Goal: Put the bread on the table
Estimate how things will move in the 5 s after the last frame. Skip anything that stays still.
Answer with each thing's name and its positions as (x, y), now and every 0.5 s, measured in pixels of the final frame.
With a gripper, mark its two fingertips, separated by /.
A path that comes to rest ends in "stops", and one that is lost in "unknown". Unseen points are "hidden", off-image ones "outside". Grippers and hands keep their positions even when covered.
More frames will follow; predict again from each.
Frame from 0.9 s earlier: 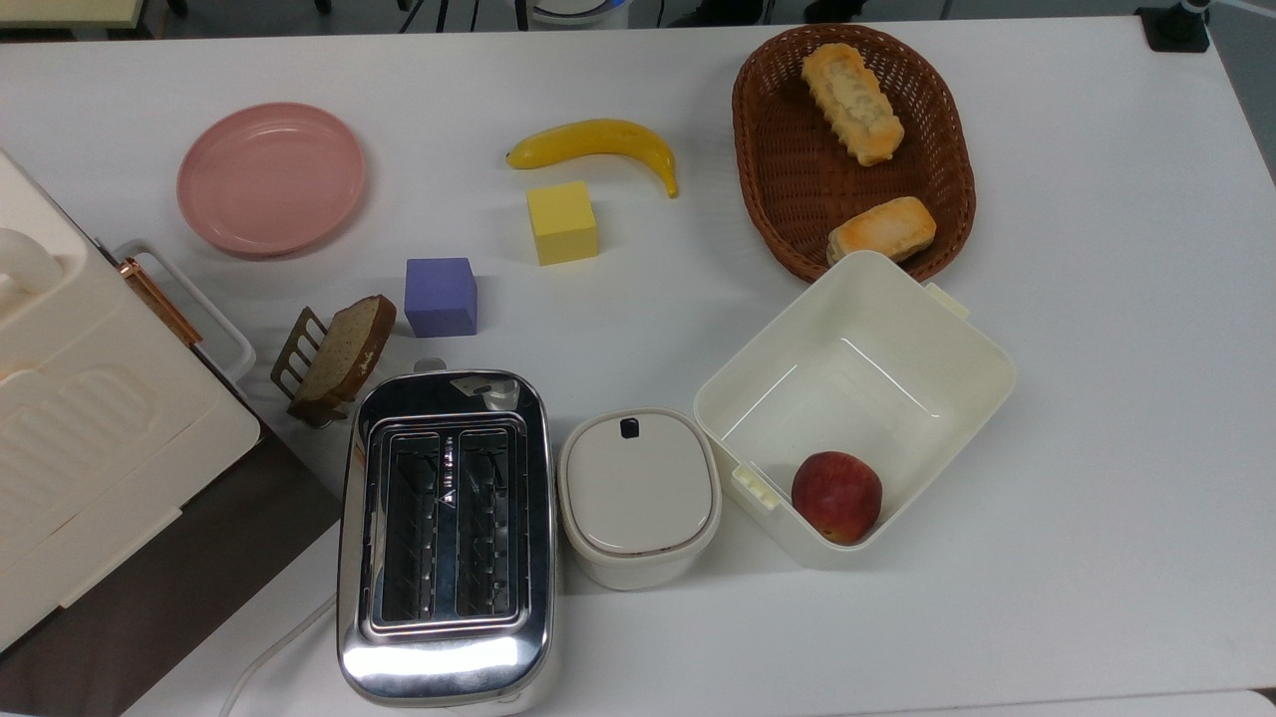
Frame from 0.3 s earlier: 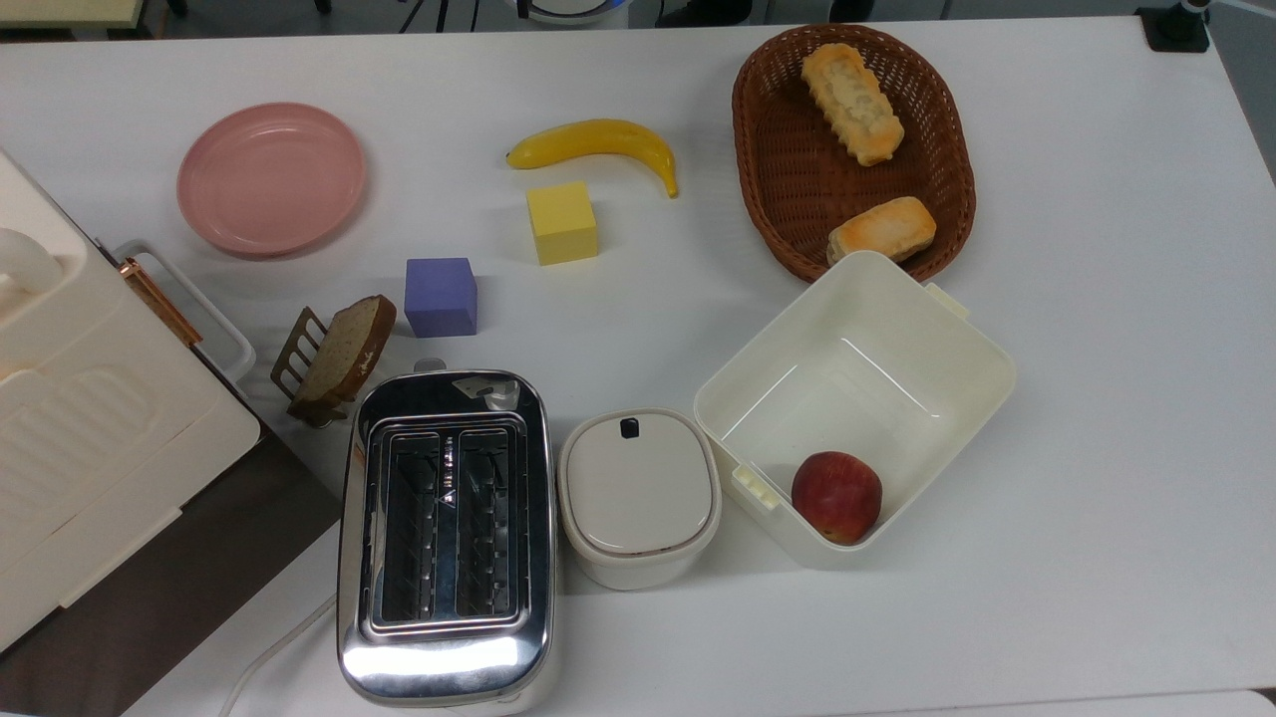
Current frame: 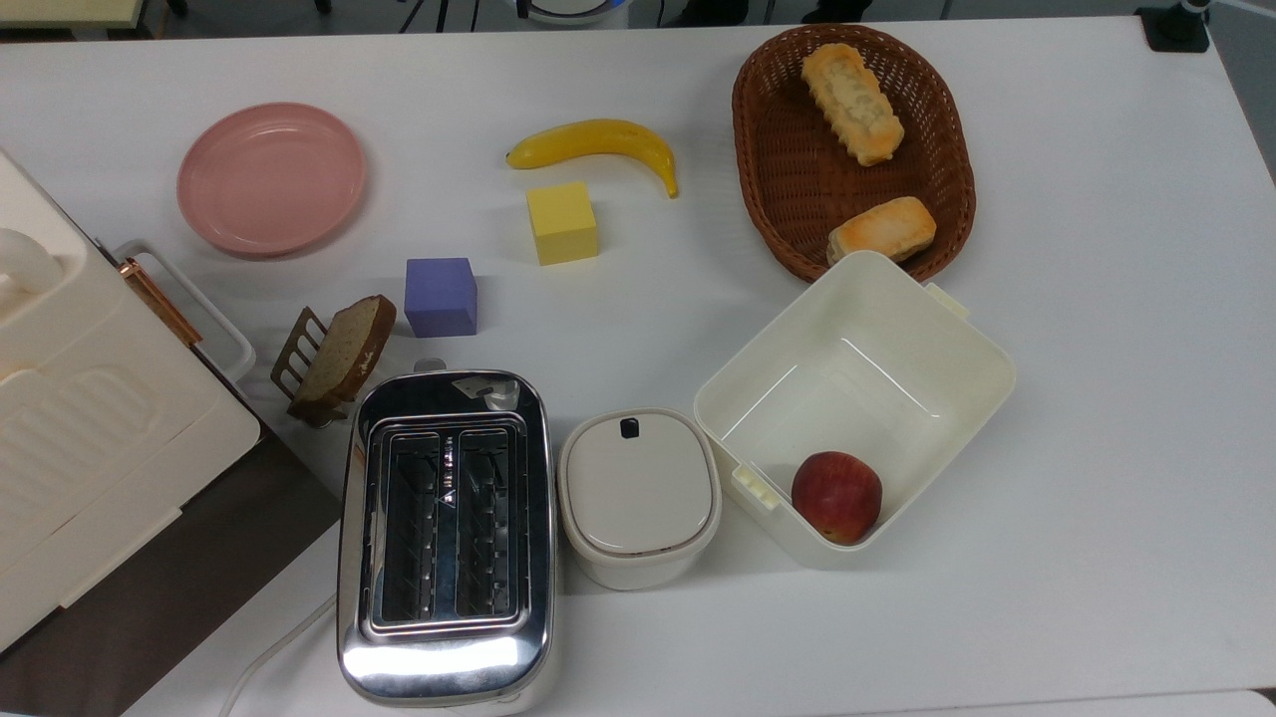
long golden bread with crimped edges: (853, 104) (853, 104) (853, 104) (853, 104) (853, 104) (853, 104) (853, 104) (847, 109) (849, 120) (802, 165) (644, 199)
gripper: outside/(514, 5) (449, 33)/(559, 49) (677, 36)/(777, 49) (781, 17)/(862, 17) (815, 44)/(881, 25) (830, 104)/(894, 81) (822, 119)/(886, 97) (823, 129)/(867, 115) (842, 129)/(850, 127) (802, 169)/(814, 169) (636, 194)/(646, 195)

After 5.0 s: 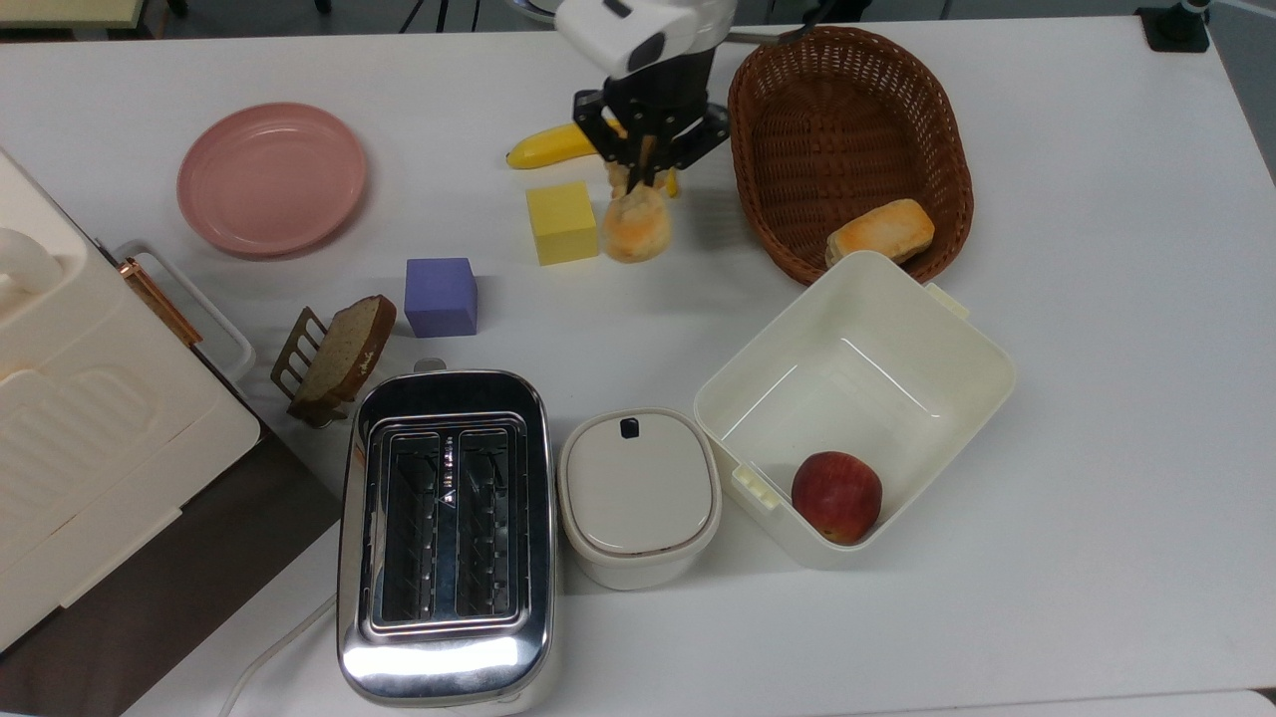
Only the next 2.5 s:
long golden bread with crimped edges: (636, 201) (633, 281) (656, 330) stops
gripper: (632, 196)/(642, 197) (588, 217)/(631, 223) (561, 203)/(659, 217) (451, 81)/(559, 109) (371, 13)/(483, 39) (381, 26)/(491, 47)

